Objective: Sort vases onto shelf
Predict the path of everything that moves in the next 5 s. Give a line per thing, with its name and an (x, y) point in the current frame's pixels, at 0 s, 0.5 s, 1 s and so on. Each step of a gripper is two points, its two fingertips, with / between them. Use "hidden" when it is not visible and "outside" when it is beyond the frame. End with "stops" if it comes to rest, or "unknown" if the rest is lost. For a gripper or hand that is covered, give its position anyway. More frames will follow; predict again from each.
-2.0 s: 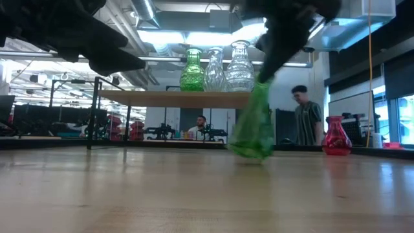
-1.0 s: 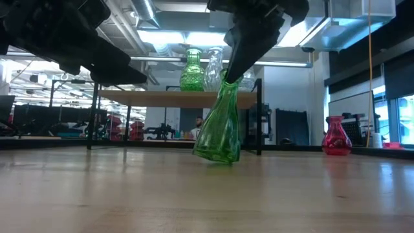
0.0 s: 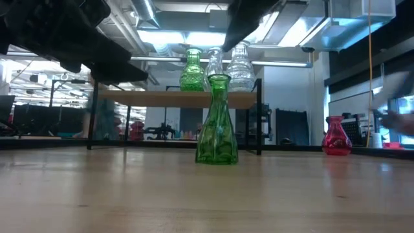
green tapered glass vase: (217, 120) (217, 120) (217, 120) (217, 120) (217, 120) (217, 120) (219, 120) (207, 50) (200, 41) (195, 53) (190, 64)
robot's left gripper: (147, 77)/(132, 58) (163, 75)/(148, 52) (201, 87)/(201, 69) (205, 96)/(219, 85) (217, 100)/(228, 90) (224, 99)/(237, 95) (228, 98)/(234, 95) (214, 21)/(220, 15) (189, 17)/(194, 13) (192, 41)/(197, 37) (194, 53)/(199, 50)
robot's right gripper: (233, 37)/(226, 50) (287, 67)/(269, 75) (326, 112)/(299, 116) (336, 120)/(306, 124) (331, 114)/(302, 119) (334, 116)/(304, 121) (332, 116)/(303, 120) (332, 116)/(303, 120) (324, 114)/(298, 118) stops

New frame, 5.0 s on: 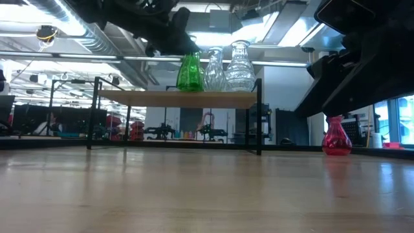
robot's left gripper: (194, 53)/(199, 50) (193, 54)/(198, 52) (192, 56)/(197, 53) (192, 56)/(198, 53) (191, 56)/(199, 52) (193, 53)/(200, 49) (193, 52)/(201, 48) (187, 34)/(196, 27) (163, 74)/(171, 73) (171, 82)/(180, 81) (175, 78)/(184, 77)
robot's right gripper: (322, 114)/(297, 118) (322, 114)/(297, 118) (322, 114)/(297, 118) (321, 114)/(297, 118) (321, 114)/(297, 118) (321, 114)/(297, 118) (321, 114)/(297, 118) (322, 115)/(297, 118) (322, 135)/(298, 133) (315, 134)/(293, 132) (315, 134)/(293, 132)

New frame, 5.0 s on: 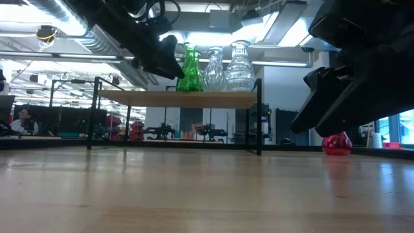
robot's left gripper: (175, 78)/(184, 77) (176, 77)/(186, 75) (178, 58)/(185, 53) (168, 39)/(163, 23) (158, 90)/(150, 80) (161, 92)/(155, 82) (162, 93)/(157, 83) stops
robot's right gripper: (315, 134)/(293, 132) (315, 133)/(293, 132) (319, 134)/(295, 133) (318, 131)/(297, 134) (377, 68)/(361, 89) outside outside outside outside outside outside

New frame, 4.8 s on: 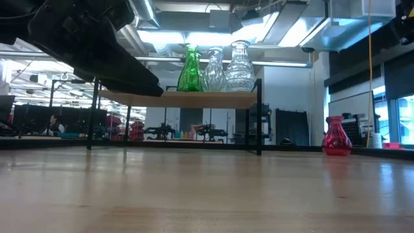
red ribbed bottle vase: hidden hidden (393, 119) (310, 114) (253, 111) (238, 116) (236, 120) (232, 119) (228, 119) stops
robot's left gripper: (163, 93)/(158, 83) (163, 92)/(158, 83) (163, 92)/(159, 83) (163, 92)/(159, 83) (163, 93)/(159, 83) (163, 93)/(159, 83) (163, 93)/(158, 83) (163, 93)/(158, 82) (167, 90)/(164, 79) (185, 83)/(185, 74) (215, 84)/(217, 70)
robot's right gripper: outside outside outside (323, 71)/(323, 71) (260, 73)/(260, 73) (246, 75)/(244, 76) (236, 62)/(232, 69) (290, 61)/(277, 65) (349, 127)/(333, 125) (324, 139)/(314, 143) (328, 145)/(316, 149)

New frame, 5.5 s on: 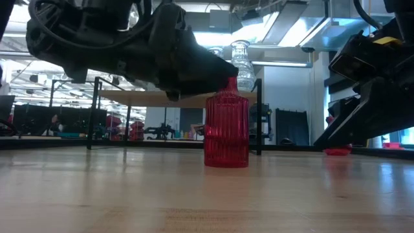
red ribbed bottle vase: (226, 119) (227, 119) (229, 119) (202, 87) (176, 54) (149, 22) (155, 46) (161, 67) (165, 80) (169, 80) (169, 81)
robot's left gripper: (231, 84)/(238, 72) (236, 93)/(242, 85) (237, 89)/(241, 83) (224, 49)/(227, 41) (177, 1)/outside (154, 1)/outside (160, 33)/(166, 32) (163, 50)/(168, 48) (165, 67)/(170, 66) (172, 69)/(177, 67) (170, 70)/(177, 67)
robot's right gripper: (328, 145)/(316, 149) (330, 146)/(317, 150) (330, 149)/(318, 152) (328, 149)/(317, 151) (326, 147)/(315, 150) (323, 146)/(313, 148) (321, 146)/(312, 148) (320, 145)/(312, 147) (318, 145)/(310, 147) stops

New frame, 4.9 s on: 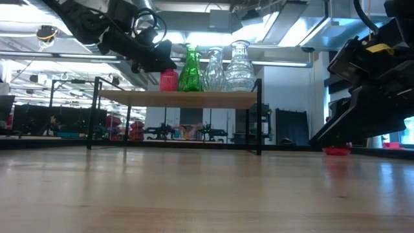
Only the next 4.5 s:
robot's left gripper: (170, 70)/(176, 67) (170, 66)/(180, 60) (164, 34)/(172, 21) (163, 40)/(155, 24) (140, 37)/(114, 8) (137, 35)/outside outside outside outside outside
robot's right gripper: (316, 145)/(310, 146) (317, 145)/(310, 146) (317, 146)/(310, 147) (302, 128)/(297, 131) (343, 40)/(326, 64) outside outside outside stops

